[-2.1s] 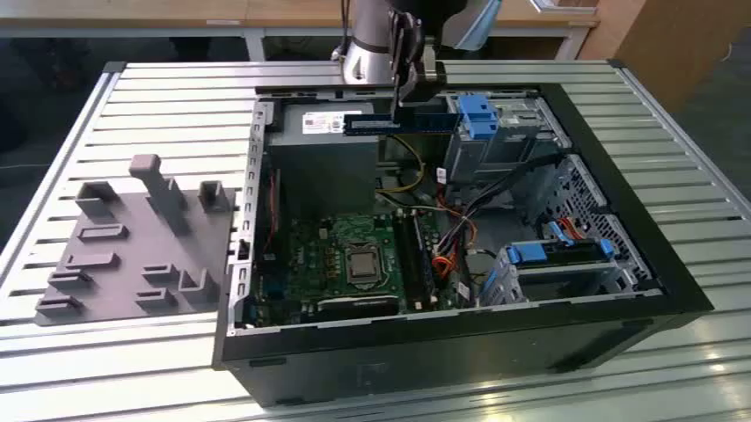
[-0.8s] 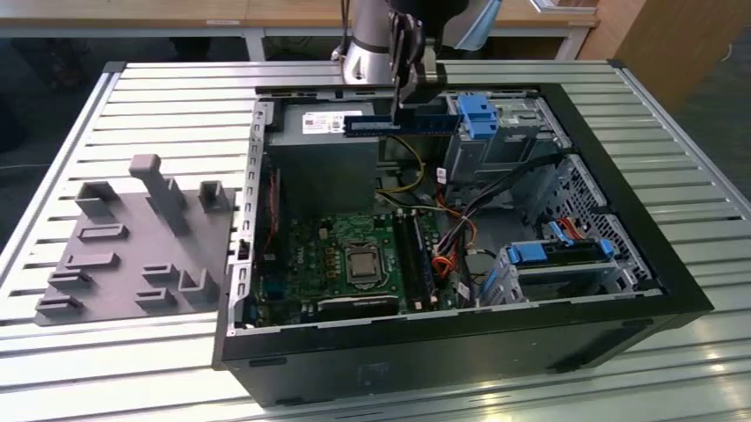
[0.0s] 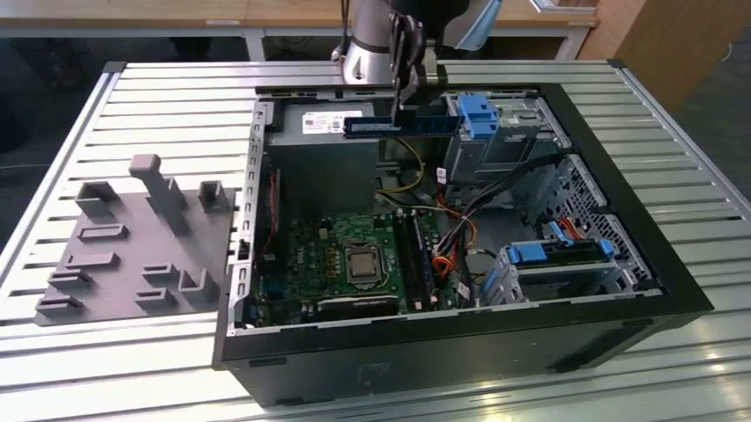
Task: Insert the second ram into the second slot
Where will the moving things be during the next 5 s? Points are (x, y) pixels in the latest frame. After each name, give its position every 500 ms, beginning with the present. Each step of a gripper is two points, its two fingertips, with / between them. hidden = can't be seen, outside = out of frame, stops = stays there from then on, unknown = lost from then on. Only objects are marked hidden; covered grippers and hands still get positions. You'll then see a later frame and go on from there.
blue RAM stick: (402, 127) (402, 127) (403, 128) (404, 130) (405, 132) (405, 136) (406, 139) (407, 143) stops
gripper: (403, 121)/(403, 122) (403, 122)/(404, 122) (404, 122)/(404, 123) (404, 123)/(404, 124) (404, 126)/(405, 127) (406, 132)/(406, 133) (408, 138)/(408, 139) stops

